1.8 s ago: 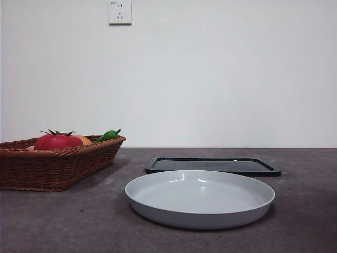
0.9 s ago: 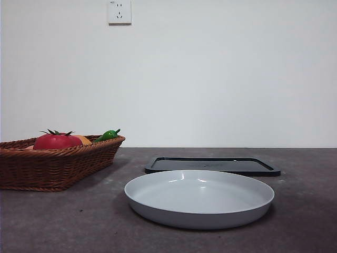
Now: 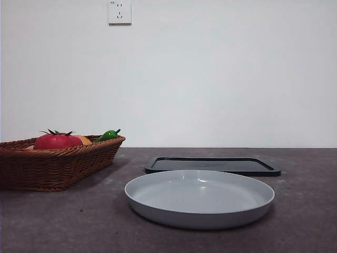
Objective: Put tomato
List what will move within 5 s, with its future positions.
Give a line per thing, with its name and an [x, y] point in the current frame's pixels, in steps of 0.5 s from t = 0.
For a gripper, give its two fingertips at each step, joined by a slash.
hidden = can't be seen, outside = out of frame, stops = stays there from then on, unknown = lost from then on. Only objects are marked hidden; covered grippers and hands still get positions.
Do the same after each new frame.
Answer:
red tomato: [58, 153] [58, 153] [58, 153] [58, 153] [58, 153] [58, 153] [58, 153] [58, 153] [58, 153] [59, 153] [65, 128]
left gripper: outside outside outside outside [1, 47]/[37, 24] [27, 84]/[62, 75] [40, 116]/[72, 113] [43, 131]/[74, 131] [44, 142]/[76, 144] [46, 144]/[76, 147] [51, 120]/[80, 121]

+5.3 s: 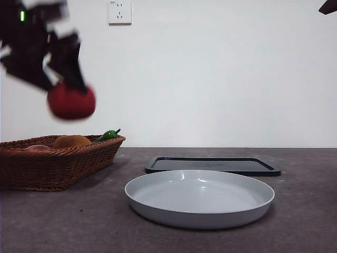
red tomato: [71, 98] [122, 64] [174, 106] [192, 156] [200, 176] stops
left gripper: [54, 91]/[86, 92] [103, 59]/[134, 50] [156, 100]/[189, 91] [177, 144]/[209, 146] [167, 141]/[204, 141] [131, 87]/[166, 72] [48, 31]/[80, 15] [12, 6]/[43, 0] [11, 2]/[42, 0] stops
right gripper: [296, 0]/[321, 12] [296, 0]/[321, 12] [297, 0]/[323, 13] [299, 0]/[324, 15] [300, 0]/[325, 15] [300, 0]/[325, 15] [292, 0]/[318, 23] [268, 8]/[297, 47] [229, 48]/[261, 84] [198, 101]/[236, 120] [183, 144]/[226, 149]

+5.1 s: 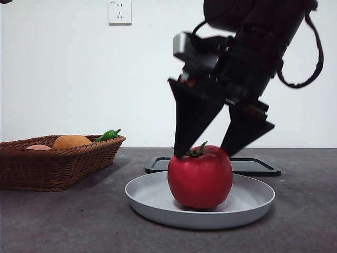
red tomato: [200, 177] [200, 176] [189, 123] [206, 127] [207, 147] [206, 150] stops
right gripper: [179, 157]/[223, 158] [179, 185]/[225, 175] [170, 130]/[213, 125] [191, 132]/[223, 129] [192, 153]/[223, 149] [196, 122]/[229, 122] [223, 53]/[254, 62] [258, 0]/[284, 13] outside outside outside

